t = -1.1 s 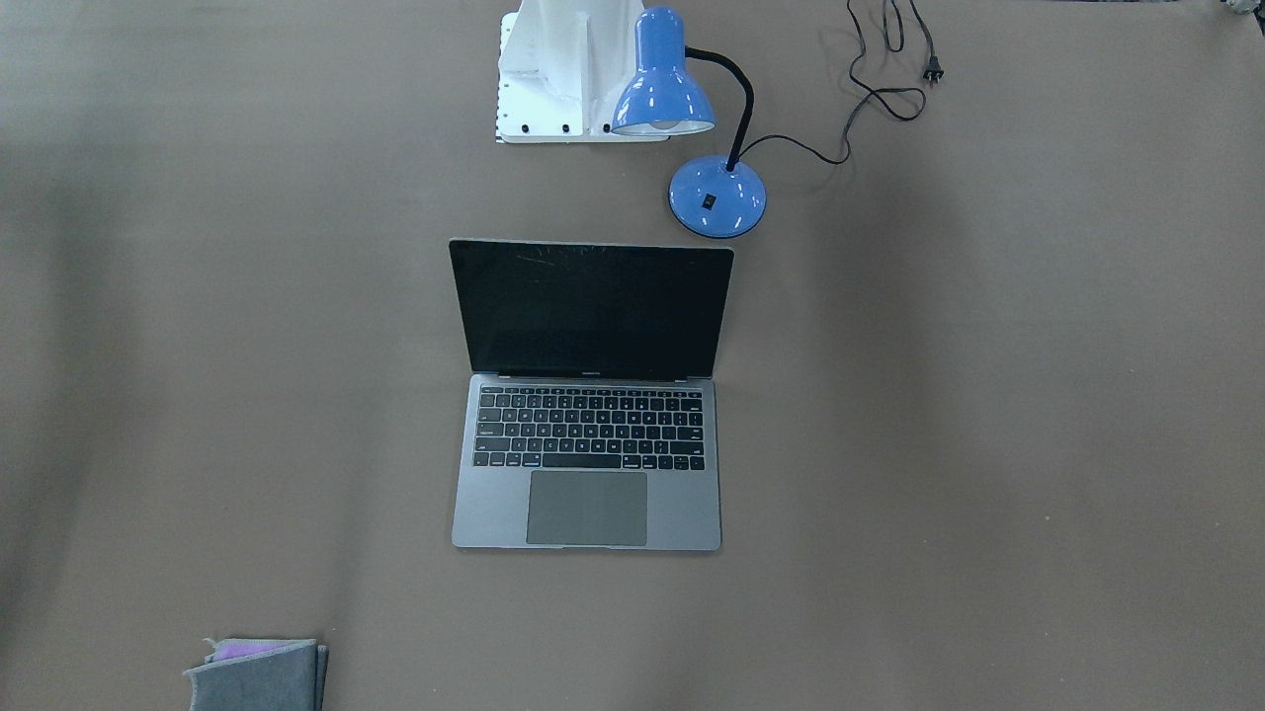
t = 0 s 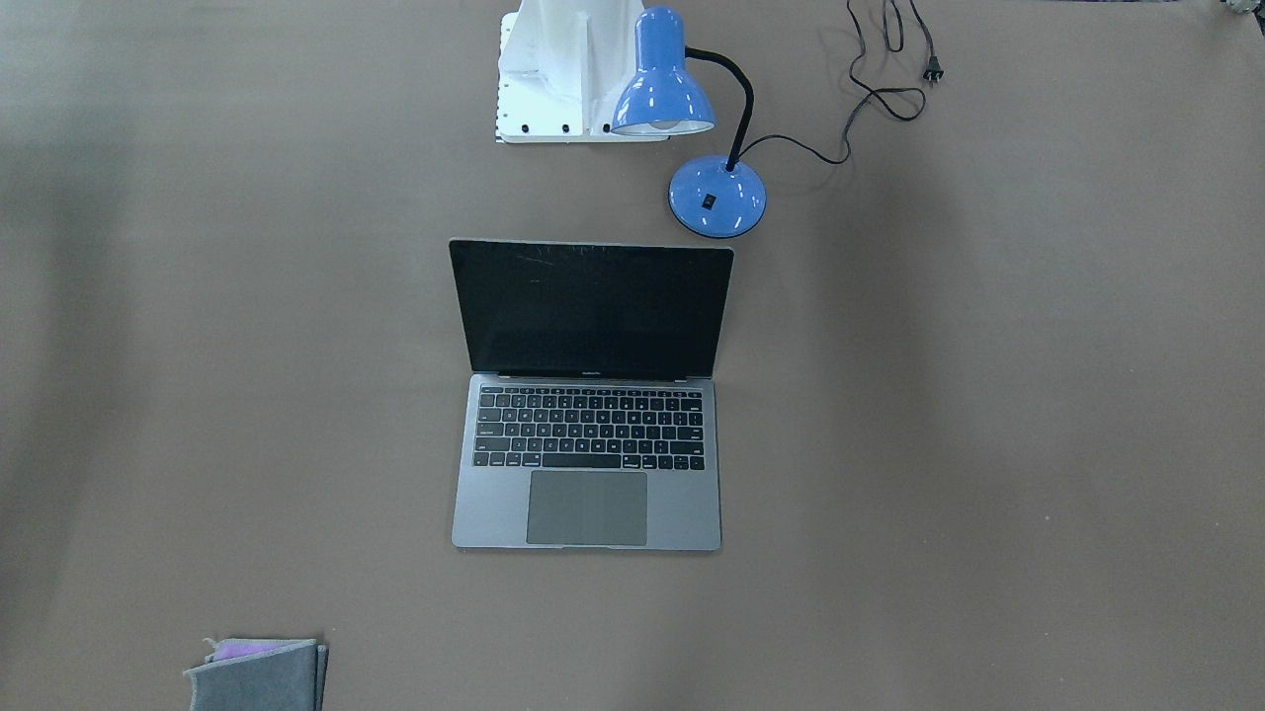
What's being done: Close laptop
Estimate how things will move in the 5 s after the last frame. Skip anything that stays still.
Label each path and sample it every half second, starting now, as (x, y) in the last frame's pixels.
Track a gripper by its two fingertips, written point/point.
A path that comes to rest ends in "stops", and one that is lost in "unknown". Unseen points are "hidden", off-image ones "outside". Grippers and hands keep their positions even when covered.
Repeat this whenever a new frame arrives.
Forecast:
grey laptop: (589, 391) (589, 391) (589, 391) (589, 391) (589, 391) (589, 391) (589, 391) (589, 392) (589, 396) (589, 411) (588, 435)
robot's left gripper: outside outside outside (1229, 207)/(1162, 204) (950, 200)/(899, 200) (782, 202)/(782, 202) (725, 218)/(725, 218) (712, 235)/(712, 235) (711, 260)/(711, 260) (702, 285)/(702, 285) (708, 350)/(708, 350)
robot's right gripper: outside outside outside (21, 183)/outside (294, 166)/(228, 173) (400, 157)/(393, 157) (437, 180)/(437, 180) (454, 212)/(454, 212) (459, 232)/(459, 232) (464, 265)/(464, 265) (466, 360)/(466, 360)

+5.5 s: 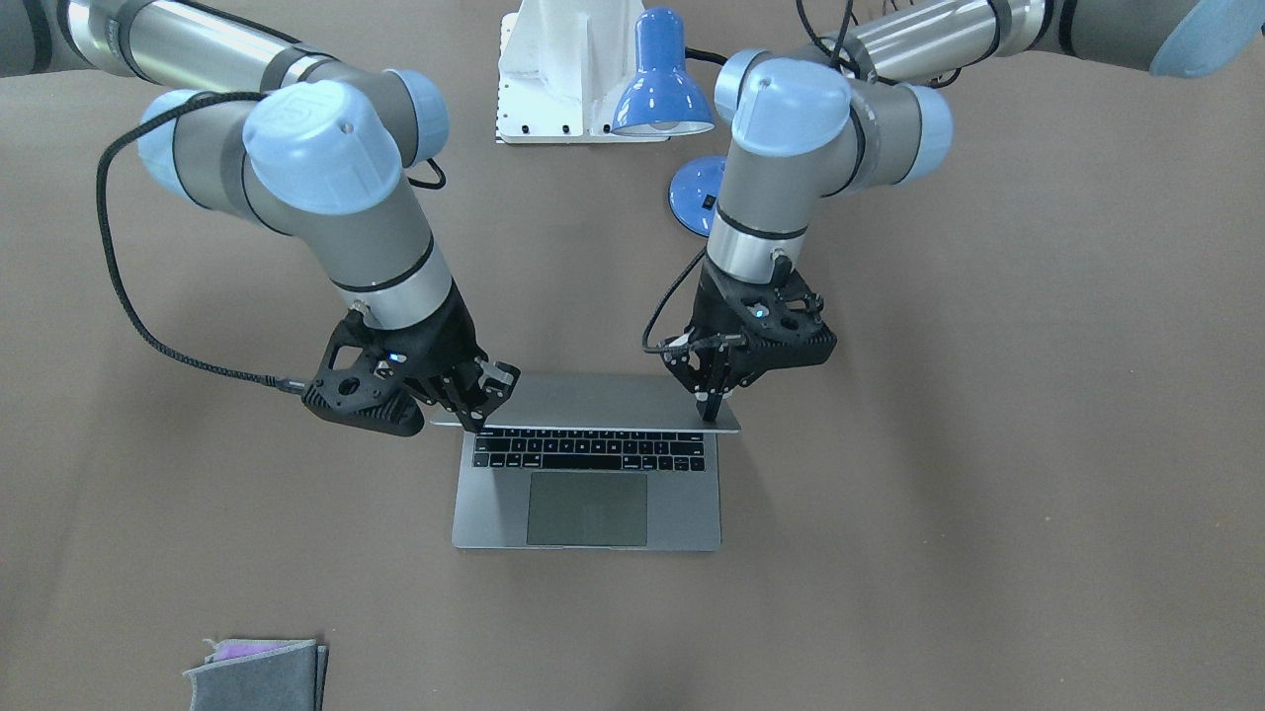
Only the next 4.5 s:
robot's left gripper: (697, 445)/(697, 445) (703, 500)/(703, 500) (701, 510)/(701, 510) (821, 440)/(821, 440) (1120, 310)/(1120, 310) outside outside outside outside outside
robot's right gripper: (482, 448)/(482, 448) (478, 502)/(478, 502) (482, 501)/(482, 501) (307, 457)/(307, 457) outside outside outside outside outside outside

